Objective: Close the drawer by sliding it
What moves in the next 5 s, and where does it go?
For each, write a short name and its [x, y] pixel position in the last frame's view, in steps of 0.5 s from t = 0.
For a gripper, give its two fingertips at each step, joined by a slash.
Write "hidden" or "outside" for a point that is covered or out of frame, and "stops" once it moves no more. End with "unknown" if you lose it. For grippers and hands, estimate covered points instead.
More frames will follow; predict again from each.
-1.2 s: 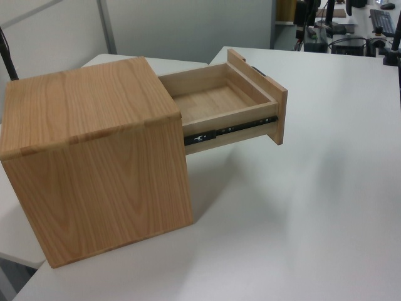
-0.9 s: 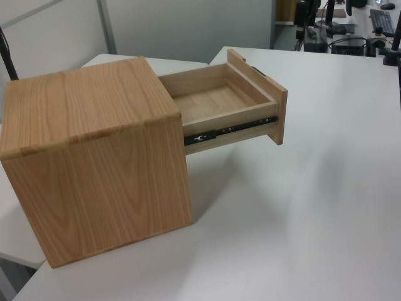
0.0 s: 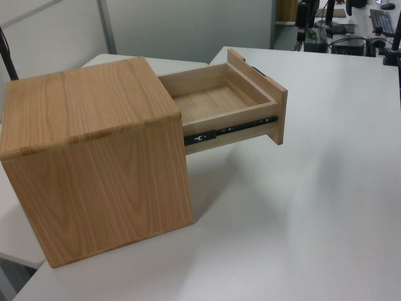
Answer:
wooden drawer with black handle: [221, 102] [221, 102] [219, 103] [201, 106] [176, 112] [152, 116] [134, 120] [130, 121] stops
gripper: [309, 28]/[301, 41] [302, 42]/[301, 55] [272, 74]/[270, 76] [254, 88]/[254, 88] [219, 93]/[219, 93] [195, 95]/[195, 95] [177, 91]/[176, 91] [171, 97]/[170, 97] [166, 97]/[166, 97] [164, 94]/[164, 94] [193, 67]/[178, 59]

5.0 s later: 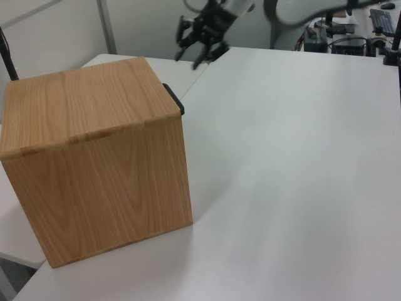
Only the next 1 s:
gripper: [191, 68]/[176, 60] [280, 26]/[250, 22] [326, 21]/[304, 27]

